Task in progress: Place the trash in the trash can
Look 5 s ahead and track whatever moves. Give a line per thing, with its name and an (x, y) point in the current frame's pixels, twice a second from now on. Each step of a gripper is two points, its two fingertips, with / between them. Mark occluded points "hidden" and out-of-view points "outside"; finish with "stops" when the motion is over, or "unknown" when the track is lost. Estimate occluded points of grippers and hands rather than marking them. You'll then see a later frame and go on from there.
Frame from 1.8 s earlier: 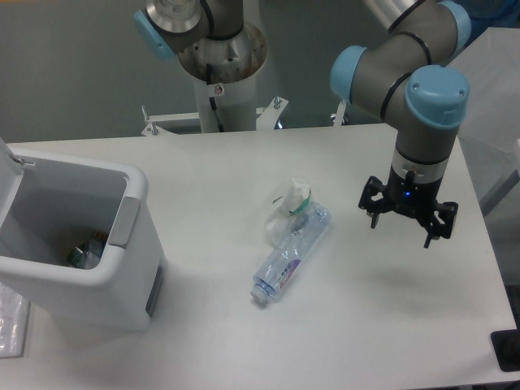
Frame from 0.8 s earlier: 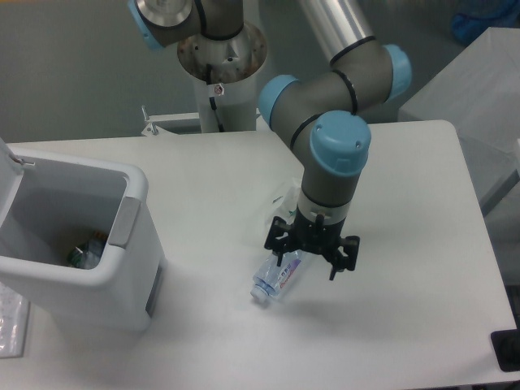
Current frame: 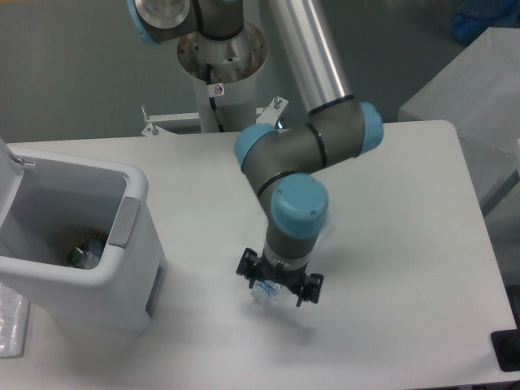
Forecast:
clear plastic bottle: (292, 252) (292, 252) (292, 252) (291, 251) (285, 246) (288, 249) (299, 256) (292, 254) (250, 240) (164, 210) (100, 203)
white and green plastic wrapper: hidden hidden (288, 209) (288, 209) hidden hidden (260, 193) stops
gripper: (296, 302)/(253, 285) (285, 311)/(248, 294) (280, 301)/(248, 285) (276, 299)/(249, 286) (267, 295)/(259, 291) (269, 299)/(262, 295) (287, 308)/(278, 304) (299, 302)/(288, 298) (253, 276)/(239, 270) (147, 222)/(132, 211) (60, 223)/(45, 210)

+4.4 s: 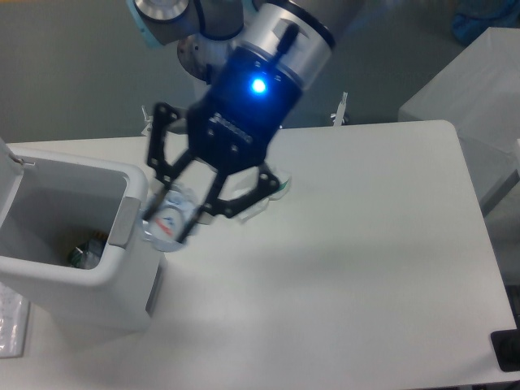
clear plastic bottle: (178, 212) (114, 204) (61, 200) (52, 214) (70, 241) (81, 258) stops
gripper: (168, 228)/(152, 218) (65, 225)/(50, 213) (28, 216)/(13, 203) (13, 236)/outside (32, 262)/outside (77, 267)/(23, 216) (231, 272)/(170, 231) (283, 263)/(230, 230) (287, 239)/(241, 213) (286, 219)/(245, 197) (283, 201)/(246, 177)

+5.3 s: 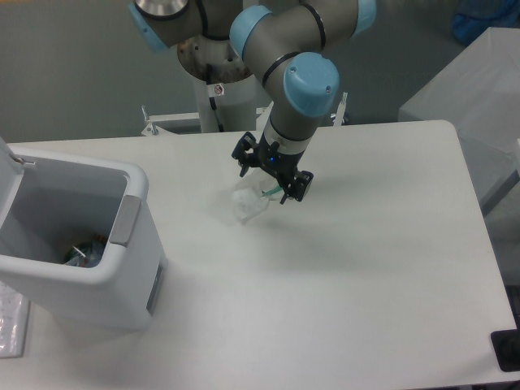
white and green plastic wrapper: (260, 193) (260, 193) (260, 193) (262, 192) (265, 189) (266, 195) (269, 201) (274, 214) (237, 219) (150, 205) (108, 218)
gripper: (282, 200)/(246, 175) (279, 196)/(245, 172) (272, 198)/(240, 173) (260, 189)/(251, 181) (256, 184)/(256, 184) (262, 185)/(262, 185) (266, 188)/(266, 188) (277, 192)/(277, 192) (249, 183)/(249, 183) (170, 157)/(170, 157) (69, 160)/(69, 160)

